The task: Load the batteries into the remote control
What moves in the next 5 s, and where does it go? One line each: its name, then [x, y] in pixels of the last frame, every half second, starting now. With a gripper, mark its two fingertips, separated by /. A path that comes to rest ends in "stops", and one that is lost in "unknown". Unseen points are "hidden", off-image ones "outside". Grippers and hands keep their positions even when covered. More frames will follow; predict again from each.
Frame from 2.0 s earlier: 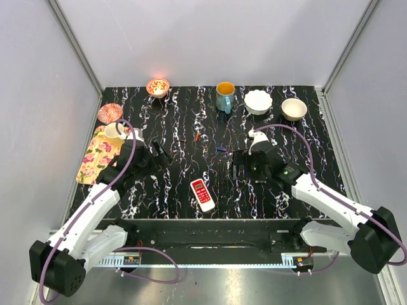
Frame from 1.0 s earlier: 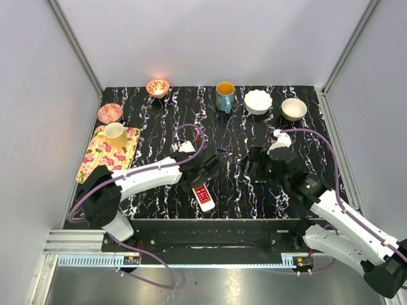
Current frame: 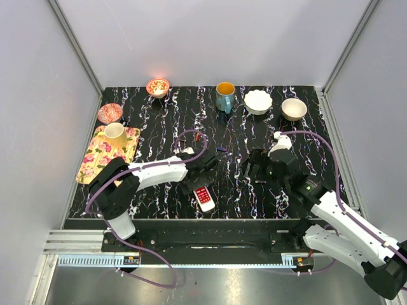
red and white remote control: [202, 195] [202, 195] [208, 169] [200, 152] [204, 158] [204, 157] [204, 155] [206, 152] [218, 156] stops
white battery cover: hidden hidden hidden hidden hidden hidden hidden [211, 169] [222, 172] stops
robot's left gripper: [192, 191]/[207, 184] [195, 190]/[206, 185] [200, 164]/[210, 160] [198, 141]/[199, 141] [204, 146]/[202, 148] [203, 144]/[202, 146] [203, 142]/[201, 144] [197, 139]/[201, 139] [201, 147]/[215, 145] [212, 152]/[223, 150] [216, 152]/[224, 151]
robot's right gripper: [241, 165]/[261, 167] [241, 166]/[261, 168] [234, 163]/[251, 164] [214, 166]/[222, 162] [205, 166]/[210, 163] [203, 167]/[204, 165] [203, 168]/[203, 166] [206, 162]/[211, 159] [217, 169]/[227, 164] stops

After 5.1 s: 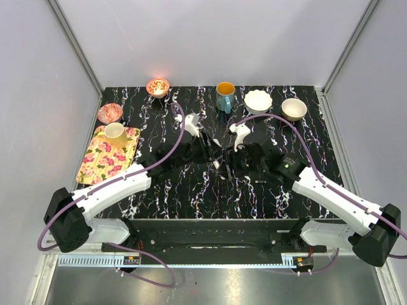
red and white remote control: [220, 159] [221, 158] [205, 156] [192, 153] [187, 151] stops
white battery cover: [223, 174] [224, 174] [212, 169] [203, 164] [199, 162] [198, 162] [198, 162] stops
robot's left gripper: [216, 152]/[225, 151] [224, 151]/[226, 150] [209, 150]/[212, 150] [190, 144]/[192, 144] [188, 141]/[189, 141] stops
robot's right gripper: [218, 171]/[229, 166] [218, 171]/[229, 166] [218, 171]/[236, 161] [213, 168]/[229, 165] [200, 159]/[210, 160] [198, 155]/[204, 157] [198, 156]/[202, 157] [197, 158]/[201, 160] [198, 159]/[200, 160] [199, 159]/[201, 160] [201, 160]/[203, 161]

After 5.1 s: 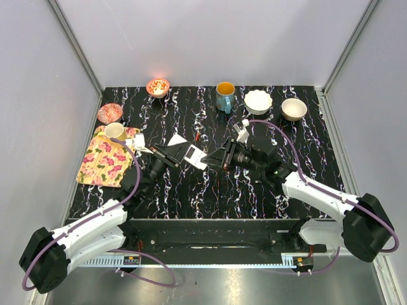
red and white remote control: [187, 151] [181, 152] [176, 153] [174, 156] [175, 161] [176, 163] [178, 164] [187, 171] [192, 178] [190, 184] [189, 185]
white battery cover: [202, 164] [212, 167] [223, 171] [228, 173] [229, 173] stops
robot's left gripper: [187, 141]/[189, 141] [185, 141]/[187, 141] [173, 139]/[174, 139] [174, 150]/[175, 149] [174, 152]/[175, 152] [176, 154]/[178, 153] [176, 156]/[178, 155] [192, 163]/[193, 162] [198, 168]/[198, 168] [195, 173]/[195, 174] [193, 176]/[193, 176]
robot's right gripper: [202, 160]/[204, 161] [204, 163]/[204, 163] [222, 164]/[222, 164] [229, 174]/[229, 174] [229, 172]/[229, 172] [228, 172]/[235, 177] [238, 170]/[249, 174] [242, 166]/[258, 166] [251, 154]/[270, 156] [273, 158]/[285, 161] [277, 159]/[286, 162]

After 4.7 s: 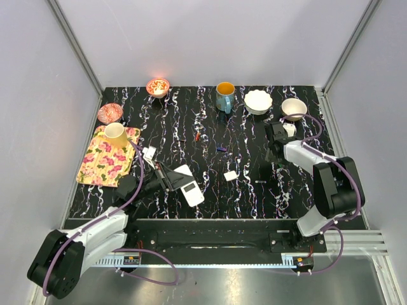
green battery: [279, 163] [277, 164] [275, 165] [275, 165] [272, 166] [267, 166] [261, 165] [255, 164] [250, 161] [246, 157] [246, 157]
robot's right gripper: [274, 159]/[285, 162] [276, 160]/[284, 163] [272, 159]/[278, 161] [270, 159]/[277, 162] [270, 163]/[275, 164] [270, 165]/[270, 165] [261, 161]/[261, 161] [257, 161]/[257, 161] [252, 159]/[252, 159] [242, 159]/[242, 159] [248, 154]/[248, 154]

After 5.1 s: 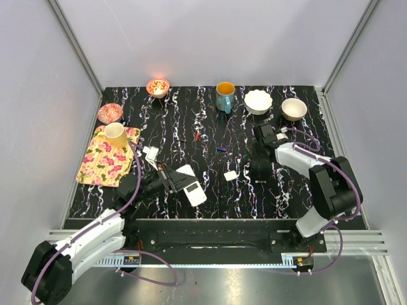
green battery: [246, 157] [245, 159] [242, 155] [240, 151] stops
robot's right gripper: [250, 154]/[250, 154] [248, 155]/[251, 161] [246, 155]/[253, 164] [237, 152]/[255, 153] [234, 148]/[250, 145] [234, 147]/[248, 144] [235, 147]/[245, 144] [235, 147]/[243, 145] [235, 149]/[243, 154] [238, 149]/[245, 156] [237, 149]/[247, 158]

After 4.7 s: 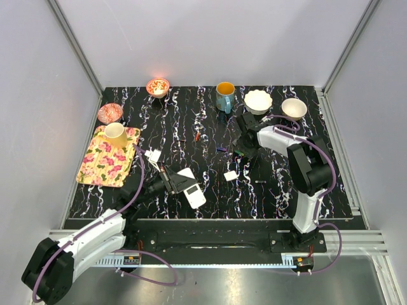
red and white remote control: [191, 188] [191, 188] [190, 189] [190, 189] [190, 190] [190, 190] [190, 190] [191, 185] [195, 171] [198, 167] [202, 172]
green battery: [239, 152] [239, 152] [239, 153] [239, 153] [239, 154] [239, 155] [238, 156] [240, 157] [238, 151] [223, 159] hidden
robot's left gripper: [195, 179]/[196, 179] [195, 179]/[196, 179] [194, 179]/[195, 180] [195, 180]/[195, 180] [195, 181]/[195, 181] [195, 181]/[195, 181] [195, 181]/[196, 181] [194, 178]/[195, 178] [200, 161]/[201, 160] [203, 159]/[204, 158] [210, 168]/[211, 167]
robot's right gripper: [237, 148]/[246, 156] [241, 149]/[253, 155] [235, 146]/[241, 144] [235, 148]/[241, 146] [233, 151]/[238, 149] [236, 153]/[238, 151] [237, 153]/[237, 153] [241, 156]/[241, 156] [234, 143]/[234, 143] [221, 152]/[221, 152] [205, 178]/[205, 178]

